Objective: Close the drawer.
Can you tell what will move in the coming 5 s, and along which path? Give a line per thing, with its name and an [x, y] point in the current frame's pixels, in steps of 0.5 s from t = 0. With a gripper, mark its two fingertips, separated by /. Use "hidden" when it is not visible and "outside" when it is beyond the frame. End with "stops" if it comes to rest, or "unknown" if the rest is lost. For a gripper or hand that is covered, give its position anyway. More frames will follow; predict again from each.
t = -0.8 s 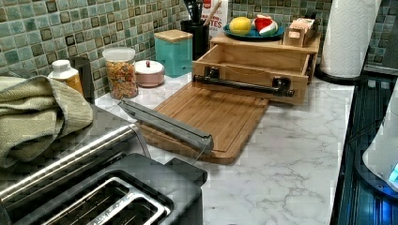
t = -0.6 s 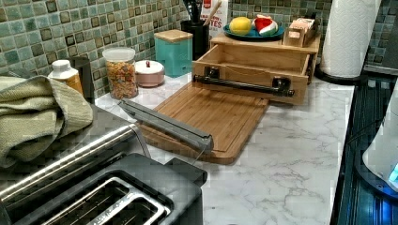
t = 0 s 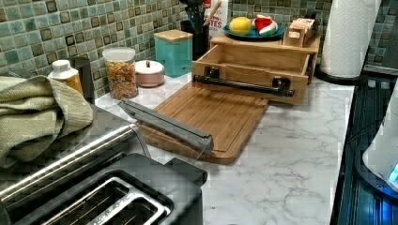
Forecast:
wooden drawer with black handle: [253, 73] [253, 73] [253, 73] [253, 73] [253, 73] [254, 71] [256, 68] [261, 62] [263, 58] stops
black robot gripper: [197, 34]/[200, 33] [201, 52]/[205, 52] [208, 70]/[212, 70] [216, 88]/[220, 88] [222, 97]/[226, 97] [224, 93]/[229, 93] [228, 85]/[232, 85] [235, 75]/[239, 75] [241, 67]/[245, 67] stops

